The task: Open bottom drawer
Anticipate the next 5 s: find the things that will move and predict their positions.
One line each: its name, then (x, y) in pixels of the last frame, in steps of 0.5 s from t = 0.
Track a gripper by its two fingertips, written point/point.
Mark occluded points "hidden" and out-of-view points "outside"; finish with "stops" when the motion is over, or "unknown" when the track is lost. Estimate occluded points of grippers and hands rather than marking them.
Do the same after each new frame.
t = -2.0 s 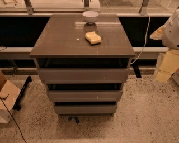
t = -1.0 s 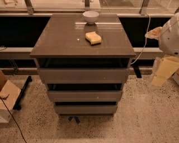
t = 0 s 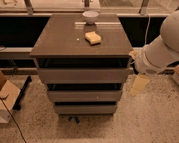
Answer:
robot gripper with yellow fingers: (131, 96)/(129, 54) (129, 99)/(127, 57) (125, 107)/(124, 67) (120, 112)/(120, 75) (117, 116)/(119, 82) (116, 119)/(118, 87) (115, 121)/(117, 88) (112, 122)/(113, 91) (110, 123)/(112, 93) (110, 123)/(113, 95) (111, 123)/(115, 98)

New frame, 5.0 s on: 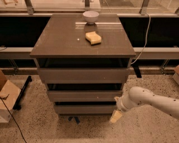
robot gripper with yellow fingers: (111, 123)/(115, 98) (111, 122)/(115, 99) (111, 122)/(116, 99) (109, 124)/(114, 101) (108, 125)/(113, 104) (106, 125)/(112, 104) (105, 124)/(111, 104) (103, 122)/(109, 104) (102, 121)/(109, 104) (101, 120)/(109, 103) (102, 119)/(108, 106)

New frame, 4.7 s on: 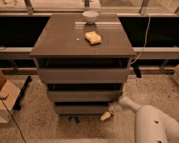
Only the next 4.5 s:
grey drawer: (85, 108) (85, 110) (85, 113) (85, 113) (85, 114) (85, 114) (85, 114) (85, 114) (85, 116) (85, 119)
robot gripper with yellow fingers: (101, 120)/(109, 103) (103, 118)/(107, 108) (104, 117)/(106, 113) (104, 118)/(106, 113) (104, 119)/(105, 114) (103, 123)/(107, 112) (101, 127)/(108, 110) (101, 126)/(106, 113) (103, 128)/(107, 118) (104, 132)/(107, 124)

